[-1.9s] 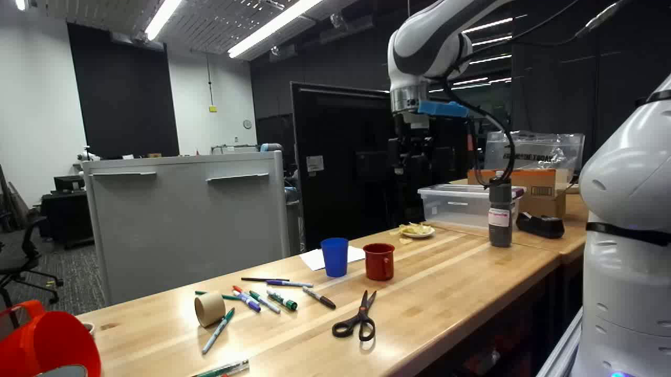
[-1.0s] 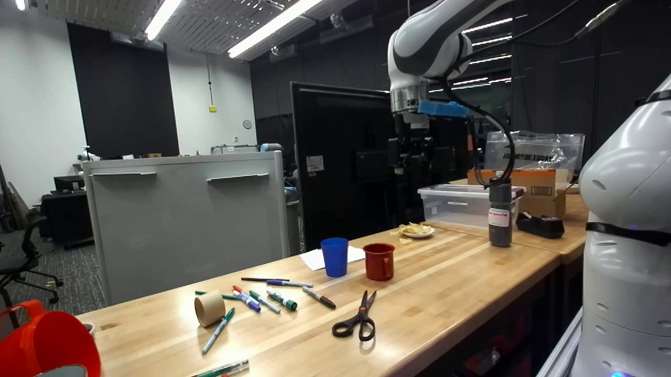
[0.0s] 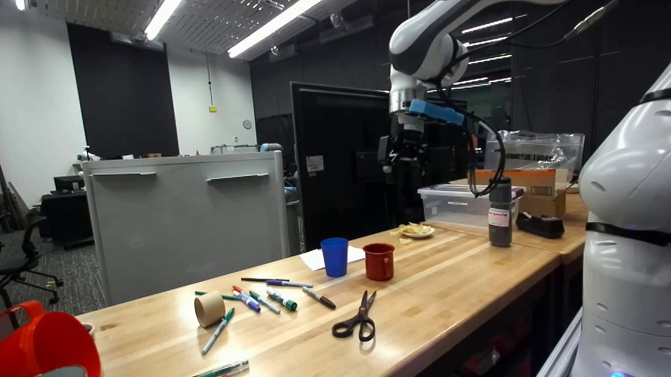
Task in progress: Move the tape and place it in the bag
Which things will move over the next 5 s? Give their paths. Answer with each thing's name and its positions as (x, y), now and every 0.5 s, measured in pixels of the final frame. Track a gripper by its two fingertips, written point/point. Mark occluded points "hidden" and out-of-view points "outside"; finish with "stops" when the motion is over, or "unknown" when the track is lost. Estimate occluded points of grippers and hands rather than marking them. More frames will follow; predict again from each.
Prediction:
gripper: (416, 187)/(390, 185) (394, 178)/(366, 175) (366, 155)/(334, 154) (350, 141)/(317, 144) (345, 153)/(315, 161) (344, 152)/(314, 161) (344, 152)/(314, 161) (325, 171)/(295, 182) (298, 218)/(271, 242) (288, 250)/(254, 274) (255, 243)/(214, 264)

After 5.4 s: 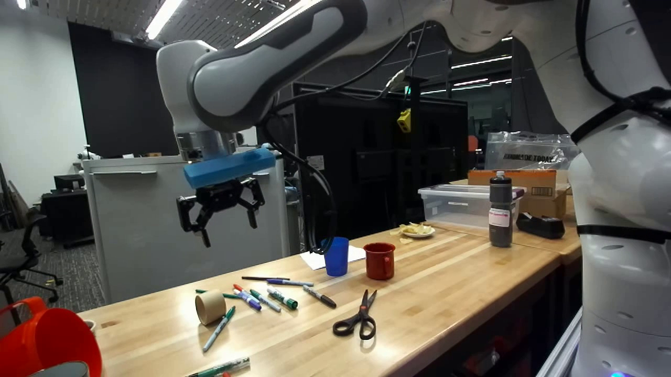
gripper: (252, 229)/(210, 246) (249, 243)/(206, 254) (248, 250)/(209, 255) (264, 253)/(229, 257) (253, 276)/(216, 280) (243, 287)/(217, 289) (219, 277)/(215, 277) (210, 279)/(209, 279) (203, 271)/(203, 271) (213, 253)/(212, 253) (227, 258)/(227, 258)

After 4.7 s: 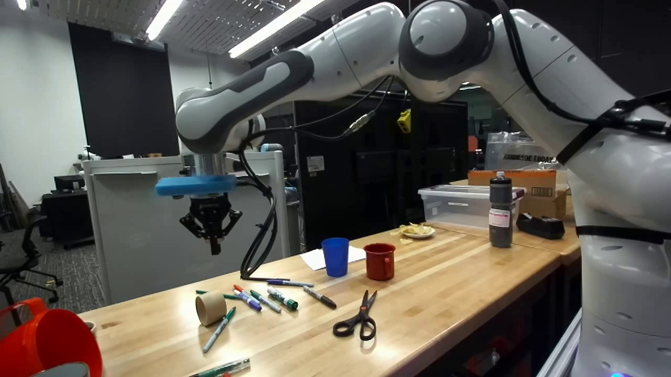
brown tape roll: (210, 307) (210, 307) (210, 307) (210, 307) (210, 307) (209, 307) (208, 307) (208, 307) (209, 305) (211, 304) (221, 298)
gripper: (217, 253)/(217, 253) (232, 262)/(232, 262) (236, 284)/(235, 284) (241, 298)/(241, 299) (242, 296)/(242, 296) (241, 294)/(241, 294) (235, 294)/(235, 294) (221, 300)/(221, 300) (211, 317)/(210, 317) (213, 304)/(192, 311) (229, 269)/(185, 282)

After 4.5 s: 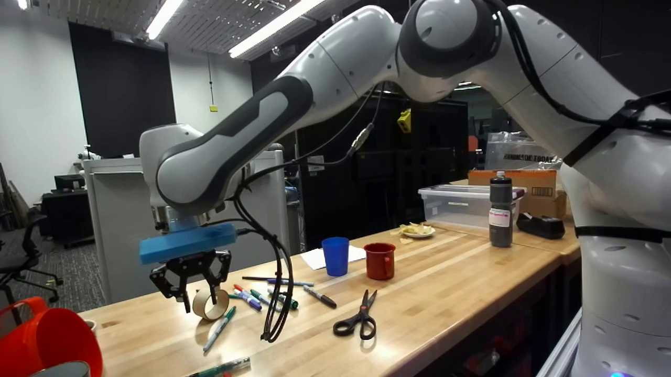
brown tape roll: (211, 304) (222, 298) (232, 292) stops
gripper: (214, 302)/(191, 309) (231, 267)/(187, 280) (260, 251)/(222, 262) (271, 253)/(239, 257) (274, 260)/(245, 258) (262, 258)/(233, 256) (248, 263)/(216, 262) (254, 269)/(223, 269) (267, 272)/(239, 273) (268, 286)/(242, 285) (264, 290)/(238, 289)

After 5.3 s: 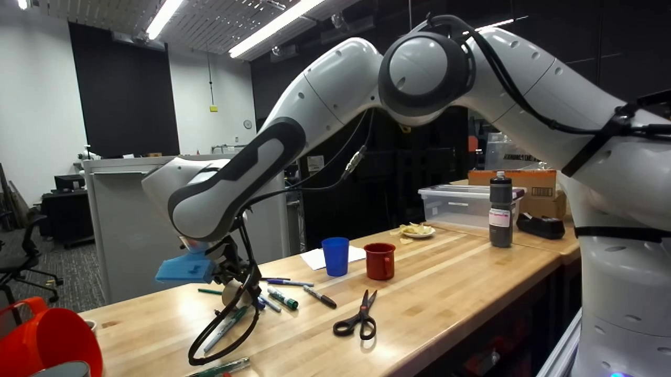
brown tape roll: (237, 293) (238, 291) (213, 281) (172, 298) (166, 309) (156, 315) (149, 323) (135, 329) (119, 335) (105, 342) (91, 349)
gripper: (259, 293)/(239, 292) (256, 291)/(243, 290) (227, 280)/(211, 280) (190, 298)/(169, 299) (185, 315)/(163, 314) (174, 323)/(151, 320) (166, 334)/(142, 330) (159, 332)/(136, 326) (139, 345)/(114, 339) (125, 355)/(98, 348) (119, 354)/(93, 348)

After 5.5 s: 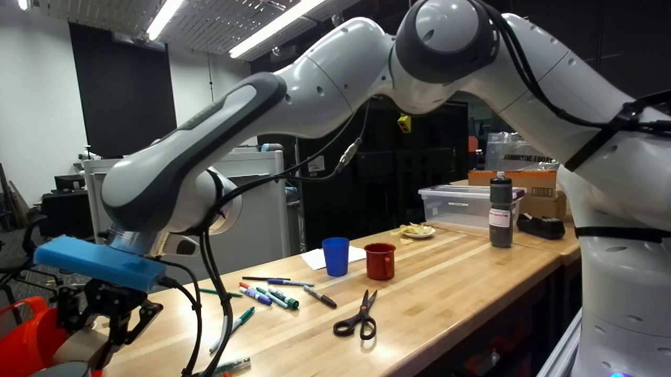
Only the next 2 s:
brown tape roll: (78, 355) (69, 364) (62, 367) stops
gripper: (100, 366)/(72, 360) (94, 361)/(51, 352) (111, 351)/(50, 338) (124, 345)/(67, 331) (171, 294)/(120, 280)

